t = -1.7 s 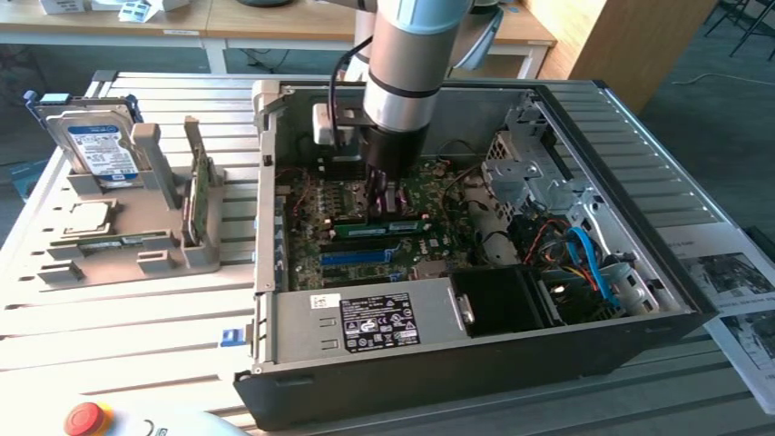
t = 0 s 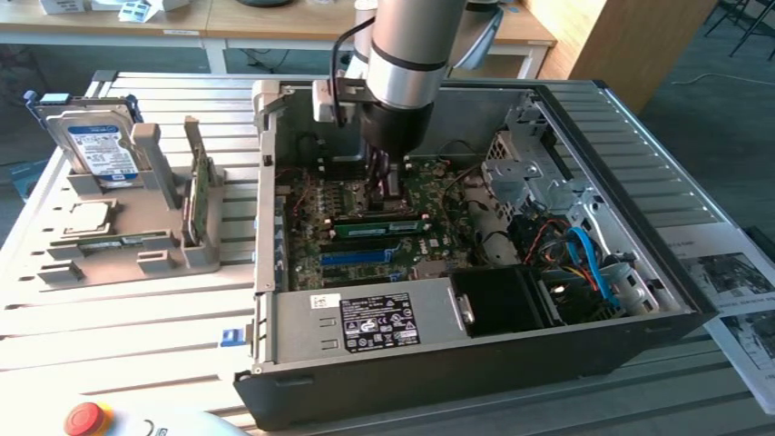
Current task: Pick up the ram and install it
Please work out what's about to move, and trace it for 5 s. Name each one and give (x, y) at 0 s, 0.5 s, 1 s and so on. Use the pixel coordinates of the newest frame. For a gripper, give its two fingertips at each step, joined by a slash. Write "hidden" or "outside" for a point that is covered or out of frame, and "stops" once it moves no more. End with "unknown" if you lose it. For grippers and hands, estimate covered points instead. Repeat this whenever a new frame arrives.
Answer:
gripper: (371, 209)/(371, 209) (372, 203)/(372, 204) (372, 198)/(372, 199) (372, 193)/(372, 194) (372, 189)/(372, 189) stops

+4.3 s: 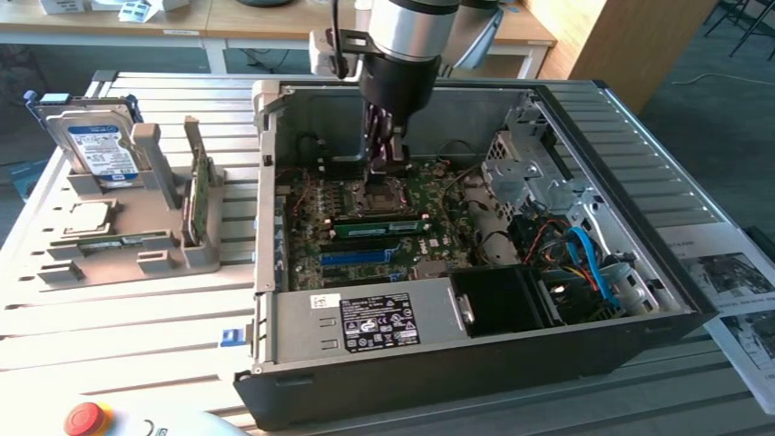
gripper: (371, 183)/(371, 183) (371, 183)/(371, 183) (374, 183)/(374, 183) (376, 183)/(376, 184) (376, 183)/(376, 184) (376, 183)/(376, 183) (376, 179)/(376, 179) (377, 173)/(377, 173) stops

